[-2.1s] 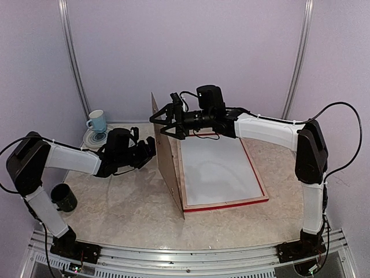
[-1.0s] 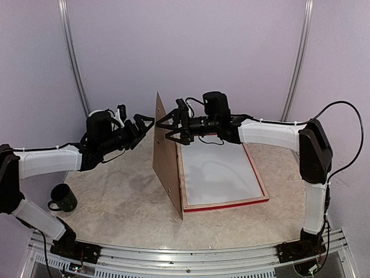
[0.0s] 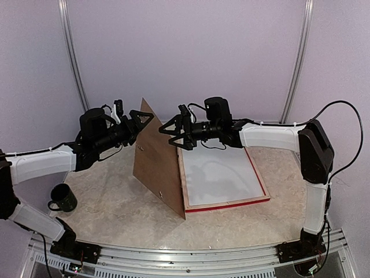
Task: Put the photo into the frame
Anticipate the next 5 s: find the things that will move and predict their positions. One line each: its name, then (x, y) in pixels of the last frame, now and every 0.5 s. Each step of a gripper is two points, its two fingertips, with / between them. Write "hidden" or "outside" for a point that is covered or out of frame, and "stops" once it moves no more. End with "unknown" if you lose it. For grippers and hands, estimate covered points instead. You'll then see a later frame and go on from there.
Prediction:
brown backing board: (159, 160) (157, 162) (154, 166) (152, 170) (149, 170) (147, 165) (147, 156) (150, 142) (159, 141) (164, 149) (166, 155)
red wooden picture frame: (219, 171) (219, 171) (221, 171) (222, 171) (224, 171) (224, 171) (224, 171) (224, 171) (224, 171) (215, 171) (209, 171)
robot's left gripper: (145, 128)/(153, 116) (141, 132)/(149, 122) (133, 136)/(139, 130) (131, 145)/(134, 142) (129, 148)/(129, 148) (122, 141)/(122, 141) (120, 141)/(120, 140) (117, 128)/(117, 128) (122, 128)/(121, 128) (132, 136)/(132, 135) (135, 141)/(135, 141)
robot's right gripper: (160, 130)/(169, 142) (163, 138)/(173, 149) (166, 144)/(178, 155) (168, 148)/(180, 158) (169, 148)/(181, 158) (197, 135)/(208, 147) (236, 130)/(249, 141) (245, 142)/(259, 153) (244, 147)/(257, 159) (238, 149)/(251, 160) (231, 151)/(244, 161)

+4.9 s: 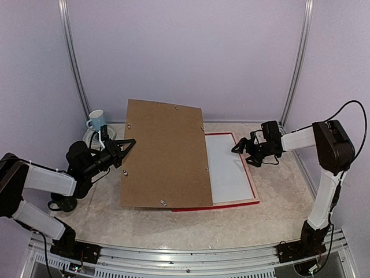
brown backing board: (166, 155) (169, 158) (165, 157) (165, 158) (164, 159) (163, 161) (164, 166) (168, 170) (171, 172) (173, 172) (176, 171)
red wooden picture frame: (209, 171) (206, 171) (206, 171) (206, 171) (204, 171) (198, 174) (192, 181) (189, 183) stops
robot's left gripper: (134, 141)/(134, 141) (139, 142)/(139, 142) (136, 141)/(136, 141) (136, 142)/(136, 142) (135, 143)/(135, 143) (134, 146)/(134, 146) (136, 149)/(136, 149) (141, 154)/(141, 153) (145, 155)/(145, 155) (148, 155)/(148, 155) (151, 154)/(151, 154)
robot's right gripper: (232, 151)/(245, 161) (232, 153)/(244, 161) (239, 153)/(247, 158) (237, 154)/(244, 158) (237, 156)/(240, 158) (231, 160)/(234, 161) (225, 166)/(227, 167) (222, 168)/(225, 169) (219, 168)/(227, 171) (217, 167)/(229, 171) (214, 164)/(228, 171)

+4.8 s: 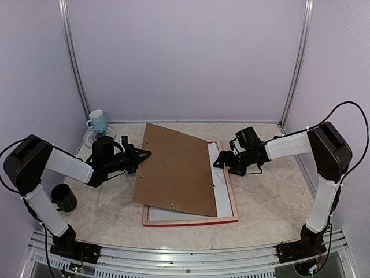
brown backing board: (175, 171) (177, 171) (180, 173) (182, 175) (184, 177) (184, 179) stops
robot's left gripper: (150, 154)/(150, 153) (152, 154)/(152, 154) (155, 155)/(155, 155) (156, 157)/(156, 156) (157, 164)/(158, 162) (156, 170)/(159, 163) (155, 171)/(160, 162) (150, 171)/(158, 160) (146, 171)/(156, 161) stops
robot's right gripper: (214, 165)/(229, 171) (214, 164)/(228, 172) (214, 163)/(228, 171) (219, 161)/(232, 169) (219, 161)/(231, 170) (218, 162)/(231, 171) (220, 158)/(232, 166) (221, 141)/(235, 146) (209, 149)/(224, 151) (203, 150)/(217, 150) (202, 153)/(216, 154)

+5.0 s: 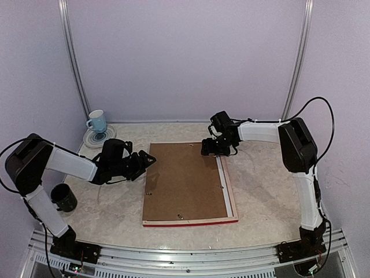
robot's left gripper: (145, 170)/(155, 160) (146, 168)/(155, 159) (146, 169)/(156, 159) (147, 170)/(157, 160) (148, 170)/(157, 160) (148, 170)/(157, 160) (149, 171)/(158, 161) (149, 172)/(159, 161) (150, 172)/(159, 162) (152, 173)/(161, 163) (154, 173)/(162, 163)
robot's right gripper: (202, 153)/(216, 153) (201, 157)/(215, 157) (201, 160)/(215, 159) (201, 163)/(216, 162) (202, 180)/(217, 178) (205, 189)/(221, 186) (204, 191)/(220, 187) (205, 191)/(221, 186) (205, 193)/(220, 189) (204, 194)/(219, 189) (202, 196)/(217, 191)

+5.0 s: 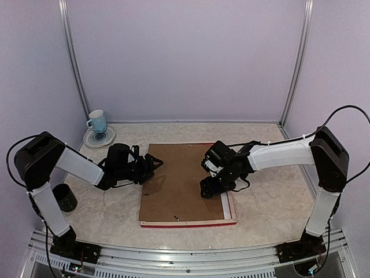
brown backing board: (181, 183) (181, 183) (181, 183) (181, 183) (181, 183) (182, 183) (183, 183) (184, 184) (185, 183) (187, 182) (189, 182)
robot's left gripper: (154, 173)/(162, 163) (148, 165)/(158, 155) (144, 170)/(155, 161) (144, 172)/(155, 163) (143, 171)/(154, 163) (146, 173)/(157, 164) (146, 173)/(158, 165) (148, 174)/(160, 166) (149, 173)/(162, 166) (149, 171)/(162, 164) (152, 171)/(165, 164)
robot's right gripper: (202, 196)/(217, 191) (203, 184)/(219, 180) (212, 179)/(228, 177) (214, 178)/(230, 175) (217, 177)/(233, 175) (216, 179)/(233, 177) (219, 182)/(235, 181) stops

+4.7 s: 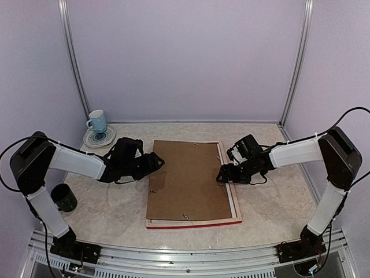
robot's left gripper: (151, 170)/(164, 162) (153, 173)/(166, 166) (154, 173)/(168, 167) (154, 173)/(172, 166) (150, 166)/(169, 161) (144, 164)/(163, 159) (144, 162)/(162, 159) (148, 162)/(163, 160) (148, 164)/(161, 163) stops
robot's right gripper: (217, 179)/(232, 181) (217, 179)/(232, 181) (217, 179)/(232, 181) (217, 179)/(232, 181) (218, 179)/(232, 180) (224, 170)/(239, 171) (221, 154)/(236, 155) (221, 155)/(236, 155) (222, 161)/(237, 161) stops

